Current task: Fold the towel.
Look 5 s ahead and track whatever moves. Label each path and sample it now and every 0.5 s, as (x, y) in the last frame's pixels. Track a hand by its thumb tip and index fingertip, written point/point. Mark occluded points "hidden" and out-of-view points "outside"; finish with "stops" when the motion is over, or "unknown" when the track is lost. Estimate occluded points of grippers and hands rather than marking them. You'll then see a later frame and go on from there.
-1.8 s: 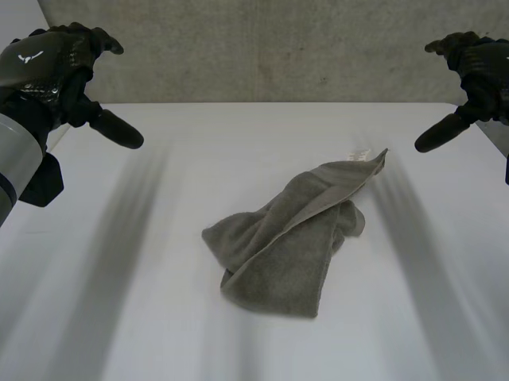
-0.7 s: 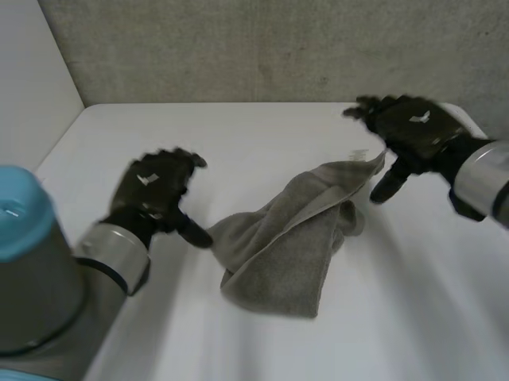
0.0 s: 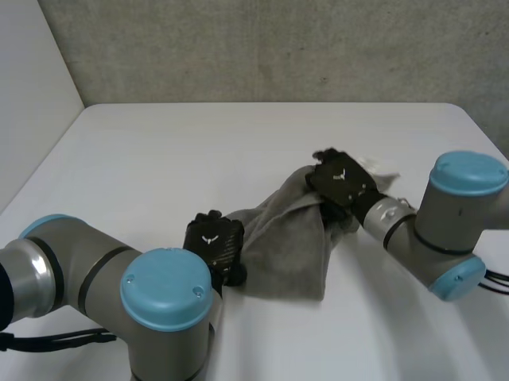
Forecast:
grey towel: (294, 229) (274, 99) (258, 190) (261, 216) (264, 242) (265, 252) (267, 253) (263, 254) (260, 254) (268, 252) (278, 219)
left robot hand: (239, 279)/(237, 248) outside (187, 147)/(196, 121) (193, 202)/(212, 160) (200, 257)/(228, 200) (203, 264)/(227, 224) (196, 239)/(212, 214) (186, 252)/(202, 223) (186, 264)/(199, 237) (180, 248)/(192, 225) (169, 199)/(180, 175)
right robot hand: (328, 220)/(309, 183) outside (318, 165)/(302, 133) (342, 225)/(315, 167) (365, 284)/(328, 200) (375, 309)/(334, 220) (369, 289)/(346, 238) (366, 301)/(338, 238) (364, 294)/(339, 249) (374, 263)/(359, 246) (386, 209)/(369, 192)

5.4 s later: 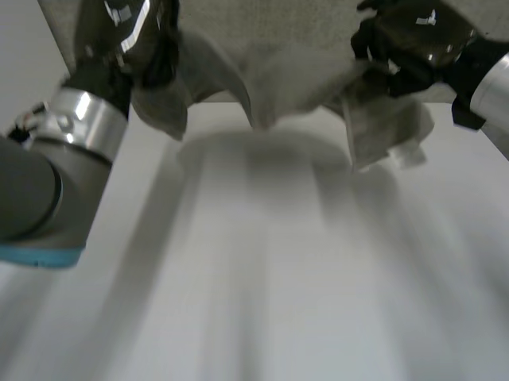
grey towel: (282, 95) (295, 205) (298, 222) (296, 221) (292, 217) (289, 214) (291, 229) (289, 237) (287, 239) (285, 240) (277, 244)
left robot hand: (165, 73)/(173, 44) (201, 218)/(207, 195) (210, 278)/(226, 225) (199, 277)/(217, 215) (185, 252)/(198, 206) (172, 226)/(179, 198) (171, 240)/(179, 218) (183, 256)/(191, 233) (188, 262)/(196, 239) (181, 267)/(191, 243) (151, 271)/(161, 247)
right robot hand: (371, 76)/(359, 54) (372, 202)/(347, 165) (388, 247)/(361, 175) (395, 245)/(375, 172) (403, 223)/(389, 173) (412, 201)/(402, 175) (412, 227)/(398, 210) (409, 237)/(379, 185) (416, 242)/(382, 185) (421, 250)/(394, 221) (416, 240)/(400, 225)

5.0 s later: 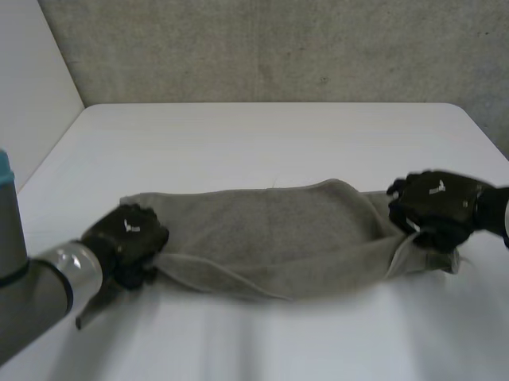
grey towel: (277, 244) (274, 32) (280, 123) (270, 210) (271, 219) (277, 229) (282, 240) (280, 234) (280, 232) stops
left robot hand: (151, 271)/(161, 247) outside (169, 173)/(178, 149) (175, 249)/(188, 223) (164, 256)/(182, 227) (157, 245)/(175, 220) (150, 233)/(167, 214) (175, 209)/(188, 190) (172, 211)/(185, 186) (162, 212)/(179, 169) (156, 221)/(174, 158)
right robot hand: (416, 240)/(400, 225) outside (399, 135)/(387, 114) (403, 222)/(389, 204) (418, 214)/(408, 199) (439, 219)/(427, 204) (460, 223)/(447, 210) (412, 187)/(403, 174) (407, 187)/(393, 169) (418, 172)/(401, 132) (435, 191)/(417, 127)

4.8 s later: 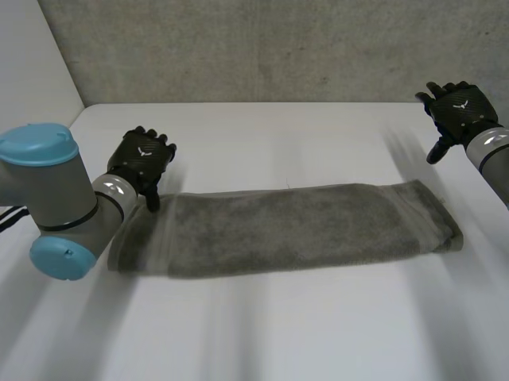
grey towel: (284, 230) (284, 230) (285, 230) (327, 228) (306, 235) (294, 237) (289, 236) (283, 236) (287, 237) (284, 243) (268, 249)
left robot hand: (154, 209)/(173, 149) (158, 239)/(175, 171) (159, 252)/(174, 182) (154, 249)/(169, 177) (155, 226)/(166, 150) (177, 231)/(187, 156) (203, 245)/(213, 172) (229, 259)/(240, 187) (211, 242)/(214, 173) (198, 235)/(199, 165) (201, 227)/(202, 153)
right robot hand: (430, 161)/(418, 95) (442, 235)/(416, 173) (442, 250)/(425, 214) outside (299, 189)/(280, 171) (314, 214)/(294, 185) (332, 246)/(310, 203) (350, 277)/(327, 220) (358, 263)/(349, 237) (332, 251)/(321, 228) (275, 257)/(254, 224)

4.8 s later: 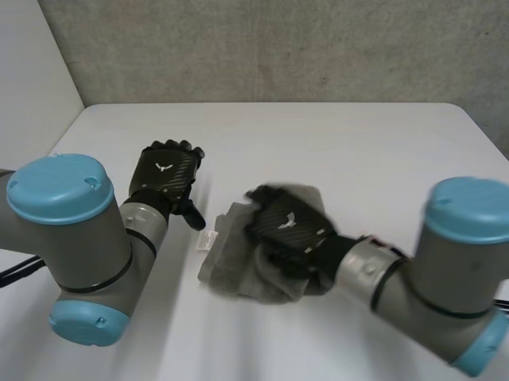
grey towel: (268, 248) (268, 251) (269, 254) (262, 253) (255, 253) (248, 252) (248, 259) (247, 262) (248, 262) (241, 266) (242, 267)
left robot hand: (201, 227)/(203, 154) (200, 226)/(201, 152) (199, 225)/(200, 151) (189, 220)/(188, 146) (179, 216)/(176, 141) (169, 211)/(164, 136) (160, 200)/(152, 124) (182, 200)/(181, 120) (242, 283)/(256, 210) (208, 278)/(216, 214) (209, 283)/(215, 220)
right robot hand: (269, 256)/(250, 234) (286, 260)/(262, 209) (302, 265)/(274, 183) (271, 262)/(247, 200) (240, 259)/(219, 217) (208, 256)/(192, 234) (237, 293)/(204, 231) (283, 272)/(260, 183) (289, 272)/(286, 193) (270, 287)/(274, 217) (274, 289)/(276, 219)

